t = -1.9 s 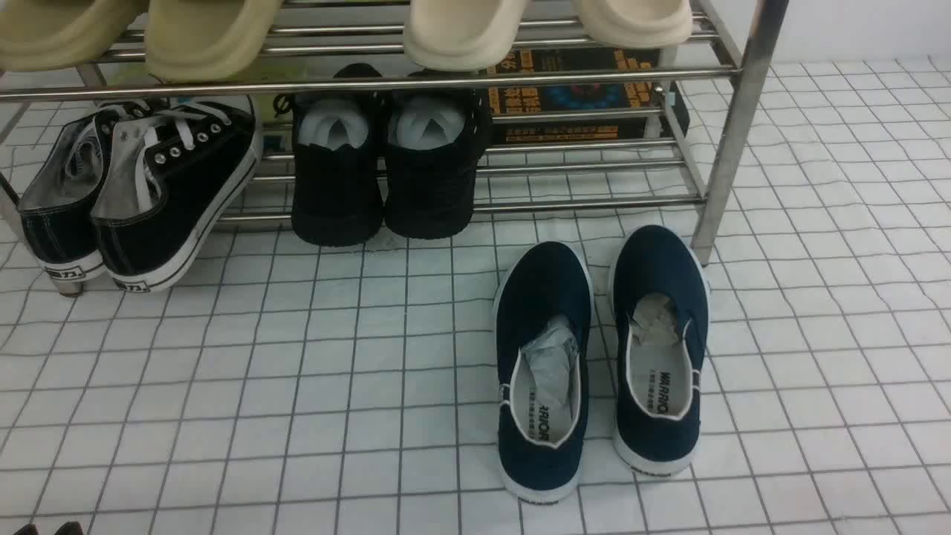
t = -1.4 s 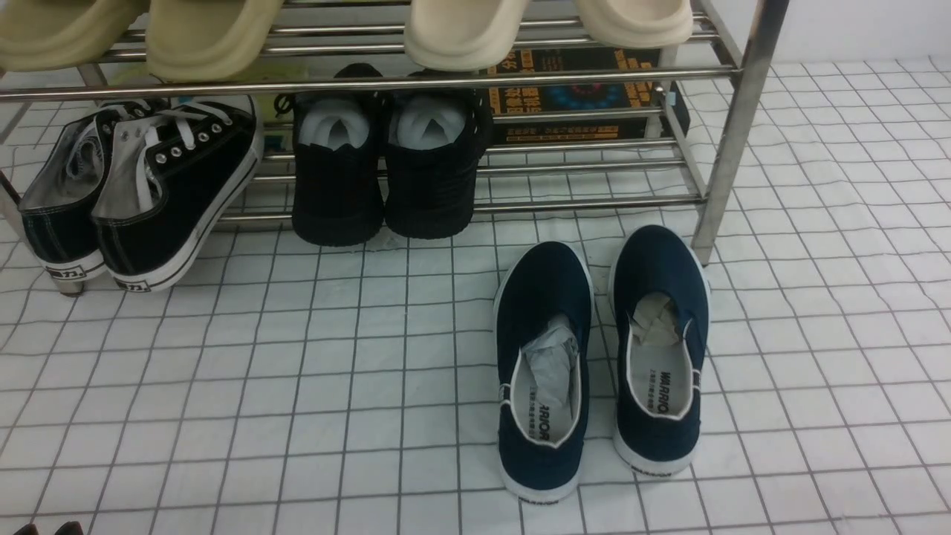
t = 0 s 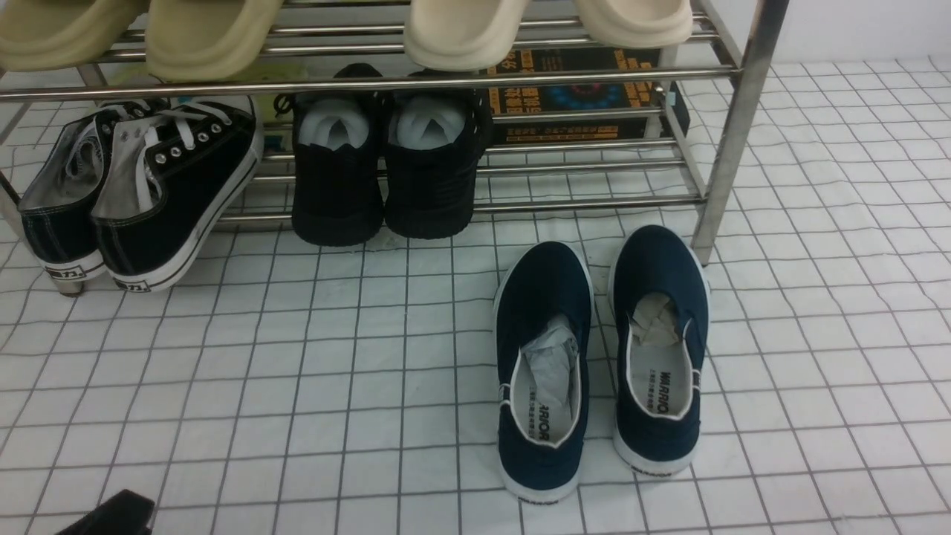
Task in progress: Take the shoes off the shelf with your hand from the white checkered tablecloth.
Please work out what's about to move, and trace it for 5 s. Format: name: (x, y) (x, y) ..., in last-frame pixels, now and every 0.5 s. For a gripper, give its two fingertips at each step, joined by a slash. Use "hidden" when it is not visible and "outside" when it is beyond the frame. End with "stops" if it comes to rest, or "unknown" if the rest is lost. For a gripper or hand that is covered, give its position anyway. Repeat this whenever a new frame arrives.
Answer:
black canvas sneaker with white laces: (88, 190) (88, 190) (88, 190) (88, 190) (88, 190) (88, 190) (66, 192) (39, 198) (18, 235) (31, 379) (42, 411)
robot's left gripper: outside/(138, 520) outside outside outside outside/(5, 183) (21, 242)/(53, 189) (52, 262)/(61, 248) outside outside outside outside

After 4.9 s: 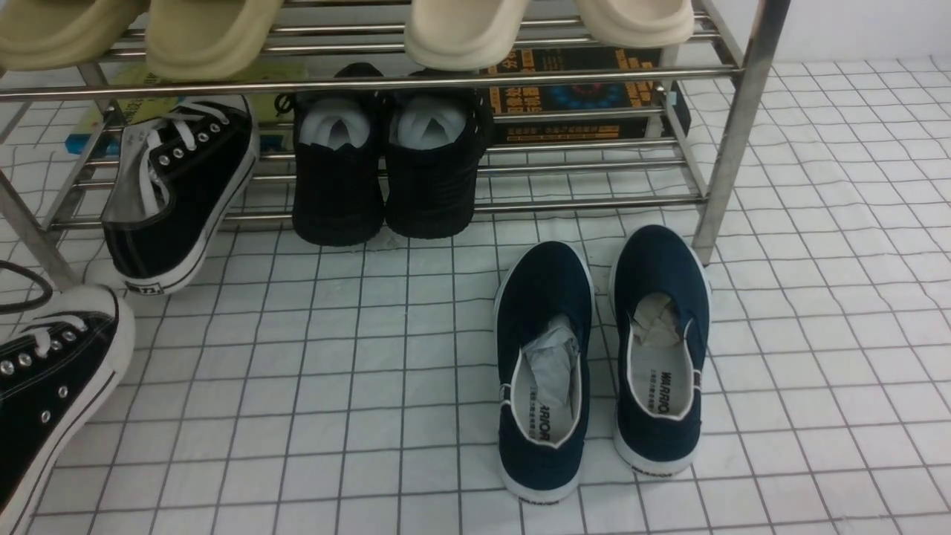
black canvas sneaker with white laces: (39, 409) (55, 419) (52, 416) stops
black canvas sneaker with white laces: (178, 193) (175, 201) (175, 195) (175, 190) (175, 192) (175, 192) (131, 208) (152, 315) (180, 392) (176, 419) (167, 424)
robot's left gripper: outside outside outside outside (19, 237)/(61, 206) (93, 218)/(131, 197) (99, 236)/(101, 235) (24, 281)/(27, 279) (126, 440)/(129, 439) (83, 491)/(86, 489) (21, 525)/(82, 507)

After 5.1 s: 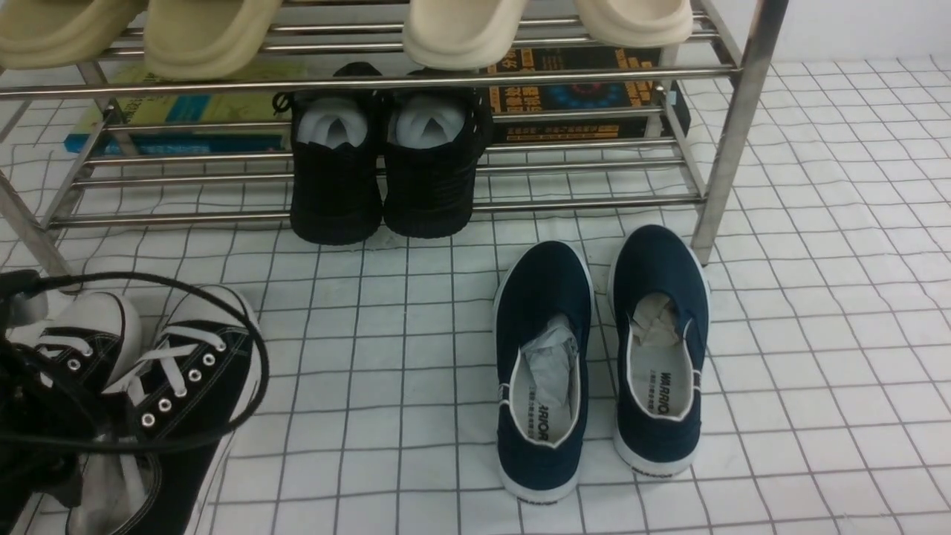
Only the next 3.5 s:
robot's left gripper: (5, 516)/(70, 500) outside (64, 515)/(66, 516) (60, 515)/(63, 515) outside stops

